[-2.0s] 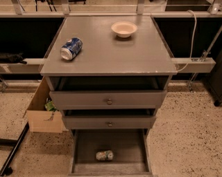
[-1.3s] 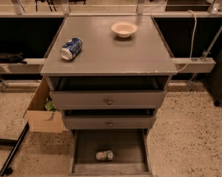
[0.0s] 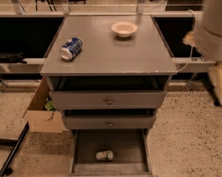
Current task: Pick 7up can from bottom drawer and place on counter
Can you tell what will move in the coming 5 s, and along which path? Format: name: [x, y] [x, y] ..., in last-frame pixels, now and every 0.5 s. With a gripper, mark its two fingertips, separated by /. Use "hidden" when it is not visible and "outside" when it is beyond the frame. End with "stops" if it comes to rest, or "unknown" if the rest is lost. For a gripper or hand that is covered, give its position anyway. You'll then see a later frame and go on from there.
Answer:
robot gripper: [184, 41]/[221, 103] [139, 47]/[182, 94] [125, 61]/[173, 104] [105, 79]/[150, 113] [78, 115]/[116, 136] [81, 120]/[117, 138] [85, 124]/[119, 141] [102, 141]/[135, 158] [111, 152]/[145, 170] [104, 145]/[134, 158] [108, 145]/[134, 157]

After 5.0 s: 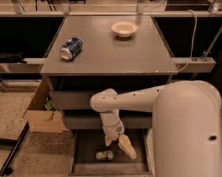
robot gripper: [108, 145]/[134, 157] [118, 151]/[142, 164] [122, 154]/[146, 168] [129, 167]/[152, 175] [132, 173]/[154, 176] [132, 175]/[153, 176] [132, 176]/[152, 176] outside outside outside outside

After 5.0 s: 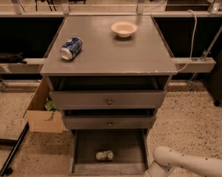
robot gripper: outside outside outside outside outside outside [113, 175]/[128, 176] [112, 175]/[127, 176] [108, 174]/[124, 176] [106, 174]/[122, 176] [104, 172]/[122, 176]

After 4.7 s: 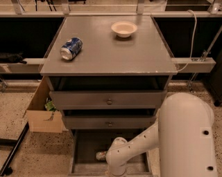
robot gripper: [106, 174]/[122, 176] [103, 171]/[121, 176] [100, 165]/[120, 176] [99, 160]/[118, 176] [98, 164]/[116, 176] [99, 170]/[114, 176] [102, 165]/[117, 176] [106, 162]/[121, 176] [108, 160]/[123, 176] [108, 159]/[122, 176] [106, 156]/[118, 176]

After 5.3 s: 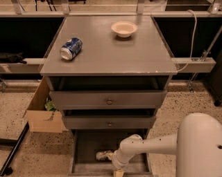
robot gripper: [106, 155]/[117, 176] [105, 145]/[112, 176] [105, 142]/[111, 175] [104, 141]/[107, 172] [101, 140]/[104, 170] [101, 139]/[104, 168] [100, 138]/[105, 163] [100, 139]/[104, 163] [99, 139]/[104, 163] [101, 140]/[106, 164] [105, 142]/[109, 167]

